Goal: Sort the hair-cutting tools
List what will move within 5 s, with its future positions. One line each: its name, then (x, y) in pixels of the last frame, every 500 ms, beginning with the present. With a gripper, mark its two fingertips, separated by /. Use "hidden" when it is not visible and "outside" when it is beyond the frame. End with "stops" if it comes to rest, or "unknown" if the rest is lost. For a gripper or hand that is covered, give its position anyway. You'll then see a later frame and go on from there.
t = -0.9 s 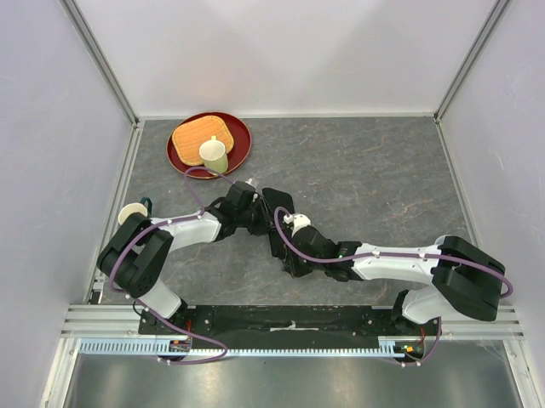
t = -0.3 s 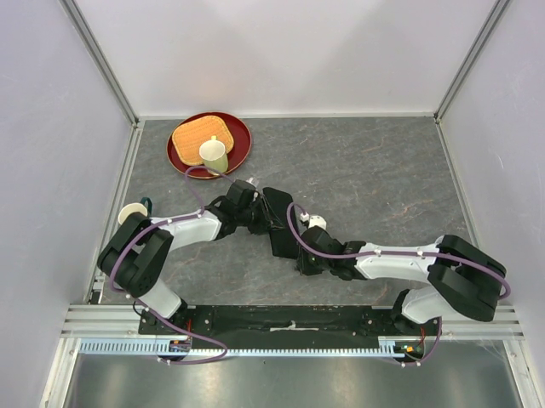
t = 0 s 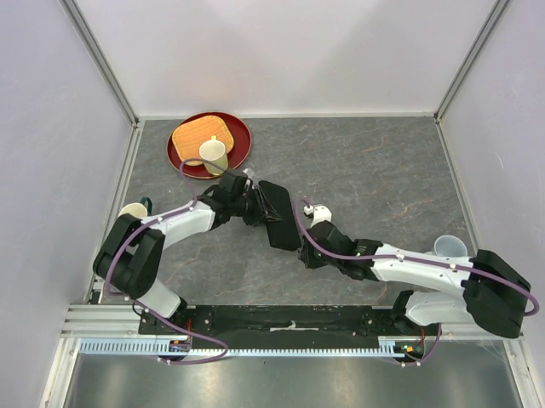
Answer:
black zippered case: (279, 216) (273, 201) (275, 205) (274, 220) (270, 224) (271, 223) (274, 223) (279, 225) (282, 223) (281, 218) (280, 217)
robot's left gripper: (275, 220)/(279, 217) (269, 207)/(272, 204) (271, 212)/(273, 211) (269, 229)/(270, 230) (265, 236)/(266, 237) (267, 234)/(269, 235) (272, 237)/(274, 239) (274, 238)/(276, 239) (278, 237)/(280, 239) (280, 225)/(285, 230) (280, 218)/(280, 219)
robot's right gripper: (301, 256)/(301, 256) (299, 239)/(299, 239) (301, 221)/(301, 221) (300, 200)/(300, 200) (301, 185)/(301, 185) (291, 168)/(291, 168) (284, 165)/(284, 165) (283, 170)/(283, 170) (295, 176)/(295, 176) (290, 172)/(290, 172) (289, 171)/(289, 171)

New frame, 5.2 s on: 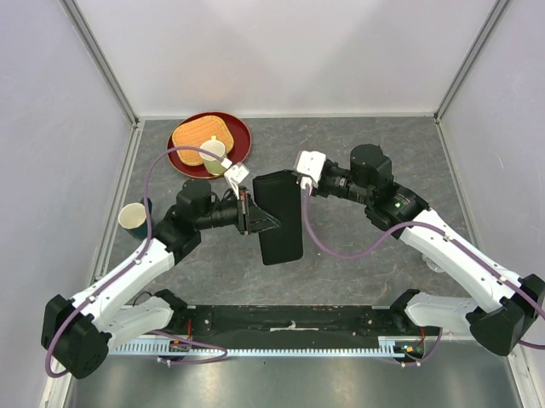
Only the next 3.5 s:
black zippered case: (278, 218) (276, 221) (278, 230) (274, 228) (271, 218) (302, 202) (303, 205) (299, 206)
robot's left gripper: (278, 220)/(279, 221) (275, 223)/(276, 224) (278, 236)/(280, 237) (273, 238)/(275, 239) (267, 220)/(269, 220) (302, 203)/(304, 202) (285, 199)/(302, 195) (241, 190)/(262, 188)
robot's right gripper: (293, 171)/(293, 171) (294, 170)/(294, 170) (282, 184)/(282, 184) (291, 190)/(296, 170) (324, 181)/(350, 164) (320, 186)/(348, 178) (328, 185)/(356, 179) (346, 179)/(376, 176)

